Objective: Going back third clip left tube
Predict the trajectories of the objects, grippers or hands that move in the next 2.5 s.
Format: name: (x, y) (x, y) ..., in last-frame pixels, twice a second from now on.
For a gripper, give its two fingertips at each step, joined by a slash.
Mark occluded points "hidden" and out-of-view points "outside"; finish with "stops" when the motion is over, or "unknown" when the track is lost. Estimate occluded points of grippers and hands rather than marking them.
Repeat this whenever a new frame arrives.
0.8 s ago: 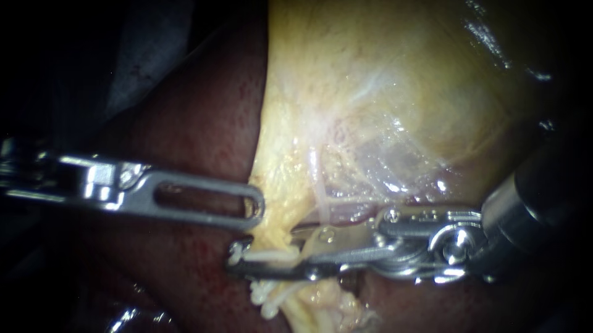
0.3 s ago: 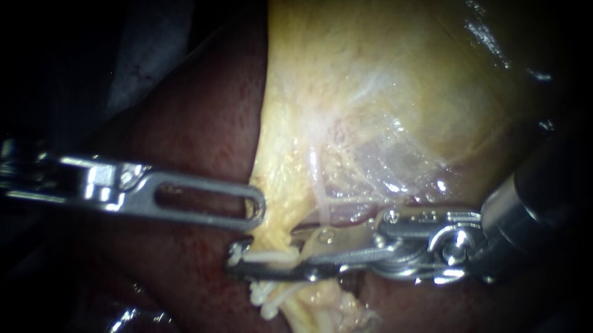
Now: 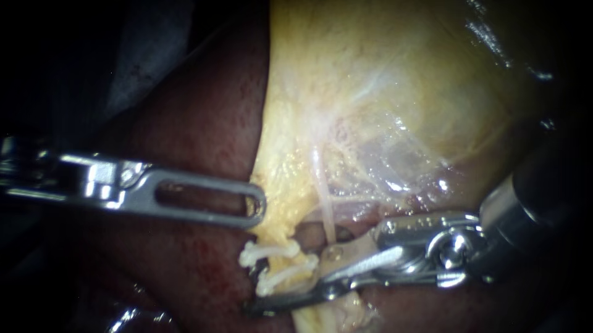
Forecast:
right gripper: (253, 268)/(248, 309) (257, 265)/(251, 310) (263, 246)/(260, 295) (298, 227)/(298, 277) (386, 174)/(389, 229) (409, 156)/(419, 216)

